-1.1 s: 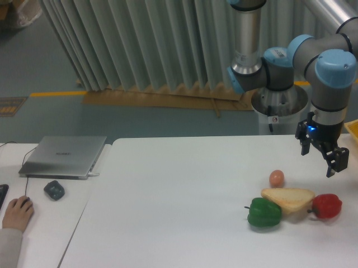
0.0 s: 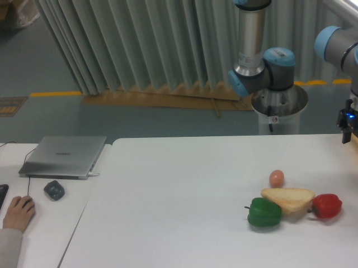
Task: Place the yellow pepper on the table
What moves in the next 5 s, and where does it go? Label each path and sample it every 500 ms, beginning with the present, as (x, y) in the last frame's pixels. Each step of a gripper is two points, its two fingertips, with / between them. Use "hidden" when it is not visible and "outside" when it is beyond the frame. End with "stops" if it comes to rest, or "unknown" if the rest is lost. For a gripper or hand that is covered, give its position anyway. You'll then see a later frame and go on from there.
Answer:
gripper: outside/(345, 147) outside outside outside outside outside outside outside outside outside (341, 181)/(337, 171)

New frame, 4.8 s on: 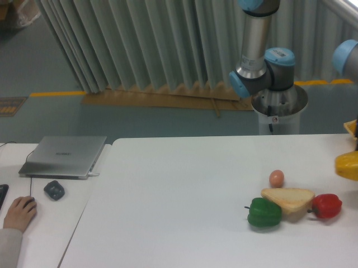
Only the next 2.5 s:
yellow bell pepper: (351, 166) (331, 169) (328, 178) (329, 178) (328, 175) (332, 174)
gripper: (357, 177)/(353, 167) (337, 180)/(333, 170) (335, 189)/(331, 179) (337, 191)/(331, 174) (340, 195)/(331, 169) (324, 196)/(308, 172)

